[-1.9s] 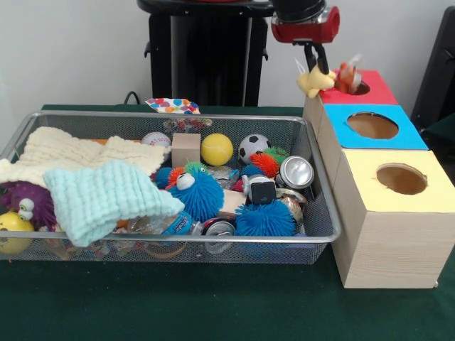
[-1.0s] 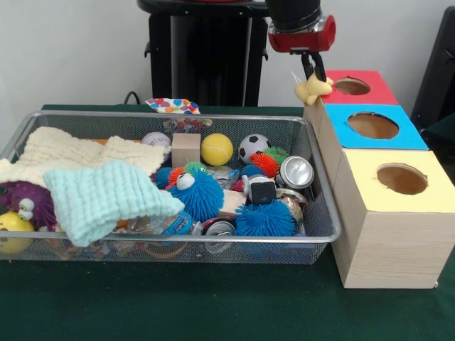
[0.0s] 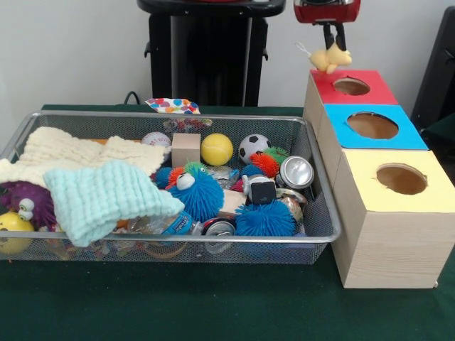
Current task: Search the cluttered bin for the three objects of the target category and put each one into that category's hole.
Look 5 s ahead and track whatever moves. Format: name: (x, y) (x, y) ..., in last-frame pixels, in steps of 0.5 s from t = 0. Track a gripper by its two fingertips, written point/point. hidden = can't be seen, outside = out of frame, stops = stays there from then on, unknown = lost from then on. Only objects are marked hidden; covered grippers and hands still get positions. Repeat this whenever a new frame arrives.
yellow plush animal: (330, 58) (317, 88) (331, 99) (352, 82) (356, 65) (355, 61) (359, 59) stops
gripper: (332, 51)/(332, 51) (320, 80)/(320, 80) (337, 92)/(337, 92) (357, 75)/(357, 75) (359, 56)/(359, 56) (357, 52)/(357, 52) (361, 51)/(361, 51) stops

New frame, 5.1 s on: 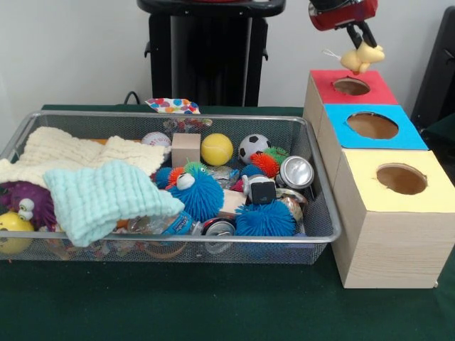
yellow plush animal: (362, 58) (363, 67) (360, 82) stops
gripper: (364, 49)/(364, 49) (376, 46)/(353, 52) (376, 45)/(354, 51) (376, 45)/(353, 51) (375, 45)/(352, 51) (359, 49)/(336, 53) (327, 45)/(303, 49) (277, 68)/(252, 69) (223, 86)/(196, 85) (175, 90)/(146, 87) (88, 90)/(56, 83)

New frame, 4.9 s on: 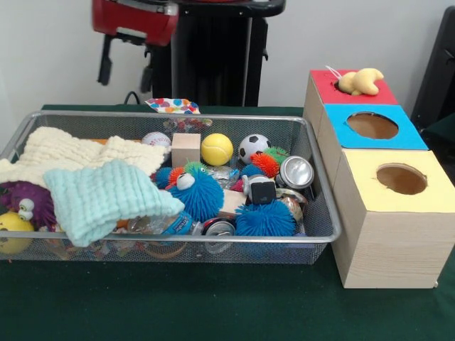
purple spiky monster toy: (30, 205) (30, 205) (30, 205) (30, 205) (30, 205) (30, 205) (30, 205) (30, 205) (35, 209) (37, 207) (44, 201)
gripper: (133, 90)/(103, 84) (47, 100)/(13, 92) (40, 131)/(8, 125) (63, 144)/(33, 140) (80, 148)/(51, 145) (74, 160)/(45, 156) (47, 165)/(16, 161) (35, 180)/(4, 175) (49, 204)/(20, 201) (47, 200)/(23, 198) (50, 188)/(50, 188)

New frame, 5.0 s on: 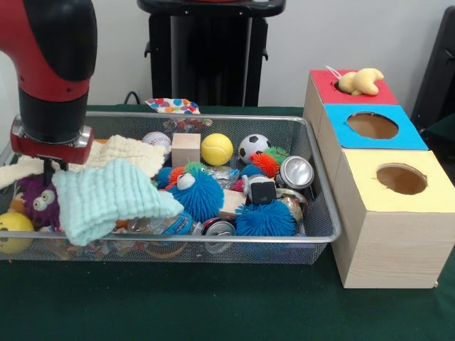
cream cloth: (83, 158) (89, 157) (104, 157) (110, 156) (125, 153) (132, 152) (130, 149) (128, 153) stops
light blue cloth: (112, 199) (114, 199) (124, 200) (140, 205) (154, 208) (156, 209) (153, 210) stops
purple spiky monster toy: (44, 201) (53, 197) (75, 188) (102, 184) (124, 183) (127, 179) (117, 176) (104, 179) stops
clear plastic water bottle: (165, 224) (166, 225) (171, 225) (181, 225) (194, 223) stops
gripper: (50, 188)/(50, 188) (65, 184)/(65, 184) (96, 180)/(96, 180) (130, 180)/(130, 180) (160, 178)/(158, 178) (194, 174)/(169, 179) (185, 137)/(157, 141) (138, 82)/(107, 82) (77, 103)/(42, 98) (48, 151)/(11, 145) (58, 182)/(23, 179)

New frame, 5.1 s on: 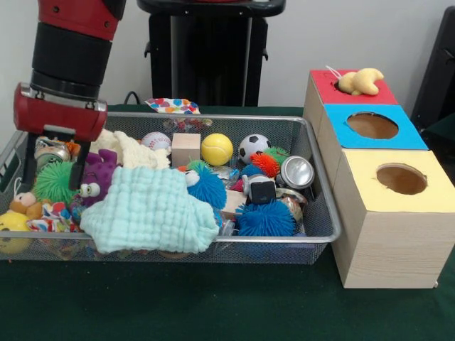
gripper: (61, 186)/(26, 182) (67, 201)/(36, 199) (38, 198)/(7, 196) (36, 198)/(5, 195) (48, 201)/(17, 199) (66, 208)/(36, 207) (68, 209)/(39, 209) (59, 207)/(30, 207) (51, 205)/(21, 206) (66, 228)/(35, 229) (73, 235)/(44, 237)

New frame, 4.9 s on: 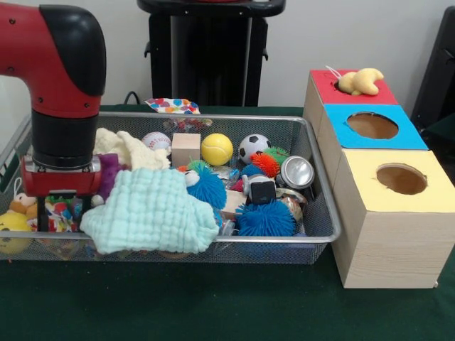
purple spiky monster toy: (106, 181) (102, 181) (100, 181) (94, 186) (90, 193) (90, 194) (89, 194) (89, 195) (89, 200) (87, 203) (86, 205)
gripper: (74, 235)/(45, 238) (62, 232)/(32, 234) (59, 230)/(29, 231) (43, 189)/(12, 189) outside outside (38, 154)/(6, 154) (53, 168)/(23, 168) (60, 184)/(30, 186) (66, 191)/(36, 193) (56, 191)/(26, 192)

